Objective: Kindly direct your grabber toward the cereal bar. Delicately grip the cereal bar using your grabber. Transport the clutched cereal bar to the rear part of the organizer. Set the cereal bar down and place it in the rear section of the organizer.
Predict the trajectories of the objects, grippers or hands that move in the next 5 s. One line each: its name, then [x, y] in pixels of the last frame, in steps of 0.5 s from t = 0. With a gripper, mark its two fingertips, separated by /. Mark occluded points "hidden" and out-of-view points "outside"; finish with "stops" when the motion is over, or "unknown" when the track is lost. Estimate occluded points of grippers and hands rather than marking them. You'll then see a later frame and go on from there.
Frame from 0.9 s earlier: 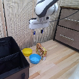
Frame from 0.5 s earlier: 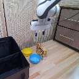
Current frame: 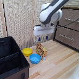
yellow cereal bar box: [41, 52] [41, 52] [41, 52] [41, 52] [42, 52] [42, 52] [42, 48] [41, 41] [40, 34] [38, 27] [36, 25]
gripper: [47, 38]/[40, 40] [47, 43]/[40, 44] [47, 46]/[40, 47] [46, 48]/[40, 49] [46, 50]/[41, 51] [44, 50]/[42, 51] [44, 47]/[42, 47] [43, 40]/[41, 41] [41, 33]/[39, 34] [39, 27]/[37, 27] [38, 22]/[36, 22]

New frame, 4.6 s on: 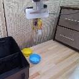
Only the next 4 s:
yellow cereal bar box: [38, 26] [35, 24] [33, 23] [28, 24] [21, 28] [13, 34] [9, 36] [4, 36] [3, 40]
gripper: [38, 25]/[36, 25] [38, 21]/[36, 21] [35, 21]/[33, 21] [30, 23]/[28, 23] [23, 26]/[20, 26] [15, 31]/[13, 30] [9, 34]/[7, 33] [2, 35]/[0, 33] outside

